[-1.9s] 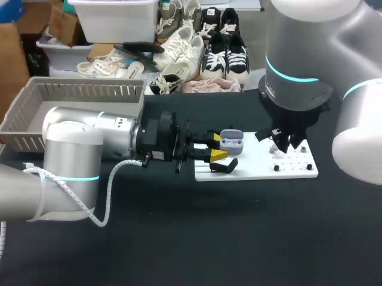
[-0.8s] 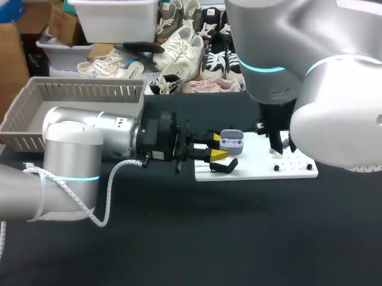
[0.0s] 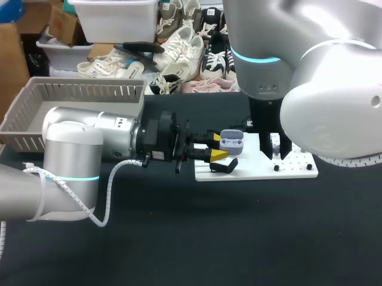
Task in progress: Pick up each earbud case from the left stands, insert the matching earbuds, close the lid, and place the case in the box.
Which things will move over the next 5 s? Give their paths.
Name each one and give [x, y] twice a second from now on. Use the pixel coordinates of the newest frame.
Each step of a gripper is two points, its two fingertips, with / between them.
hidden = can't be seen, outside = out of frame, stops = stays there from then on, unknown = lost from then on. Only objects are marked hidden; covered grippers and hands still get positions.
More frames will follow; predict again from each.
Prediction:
lavender earbud: [276, 157] [263, 155] [250, 152] [239, 147] [233, 143] [234, 143] stops
robot's right gripper: [275, 156]/[282, 156] [262, 152]/[268, 153] [245, 149]/[252, 150] [234, 143]/[241, 144] [232, 141]/[238, 142] [234, 142]/[240, 143] [234, 143]/[240, 144] [235, 144]/[241, 145] [235, 146]/[241, 147] [232, 146]/[244, 147] [225, 137]/[243, 140]

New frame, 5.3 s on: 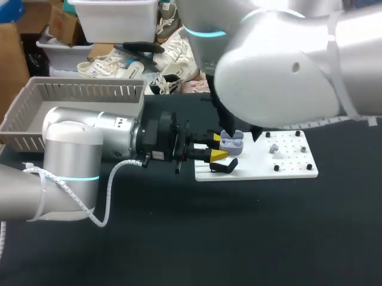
robot's right gripper: [236, 135]/[256, 139] [266, 132]/[287, 139] [283, 127]/[303, 135] [281, 133]/[300, 141] [273, 137]/[295, 148] [274, 143]/[290, 150] [271, 145]/[286, 152] [271, 145]/[282, 151] [270, 147]/[280, 152] [272, 149]/[277, 151] [273, 144]/[278, 147]

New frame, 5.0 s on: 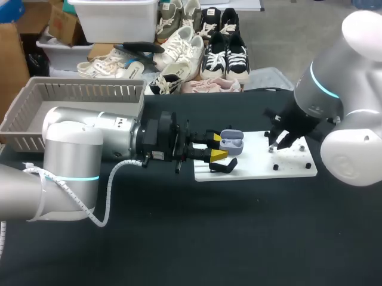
lavender earbud: [273, 146] [278, 143] [282, 139] [286, 136] [278, 140] [259, 138] [237, 137] [225, 135] stops
robot's right gripper: [273, 144]/[278, 147] [281, 141]/[286, 143] [287, 137]/[294, 139] [283, 136]/[290, 137] [277, 140]/[284, 140] [256, 137]/[263, 137] [233, 137]/[240, 137] [220, 134]/[227, 133] stops

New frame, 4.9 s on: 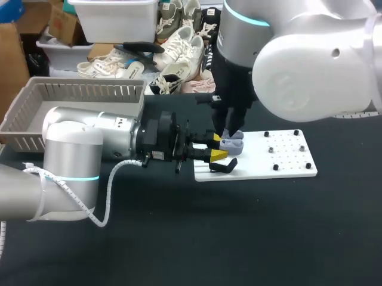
robot's right gripper: [222, 134]/[229, 134] [220, 132]/[227, 131] [223, 136]/[230, 136] [225, 137]/[231, 137] [225, 137]/[231, 136] [225, 137]/[231, 137] [225, 139]/[232, 138] [225, 139]/[231, 138] [224, 141]/[230, 140] [217, 140]/[235, 137] [223, 122]/[255, 122]

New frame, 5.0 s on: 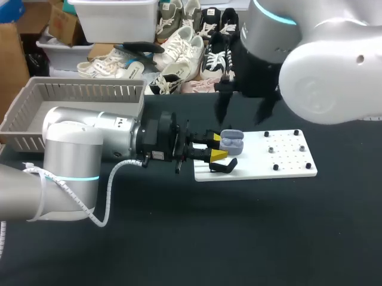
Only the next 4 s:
lavender earbud case: [232, 144] [232, 144] [232, 144] [232, 144] [232, 145] [207, 139] [165, 126] [125, 112] [107, 97]
robot's left gripper: [227, 144]/[226, 153] [227, 144]/[226, 153] [227, 144]/[226, 153] [227, 144]/[226, 153] [227, 144]/[226, 153] [205, 138]/[205, 146] [159, 127]/[161, 134] [116, 116]/[120, 122] [101, 98]/[106, 103]
robot's right gripper: [223, 122]/[255, 122] [232, 118]/[271, 121] [235, 127]/[274, 130] [234, 133]/[273, 136] [237, 127]/[277, 130] [251, 129]/[290, 135] stops

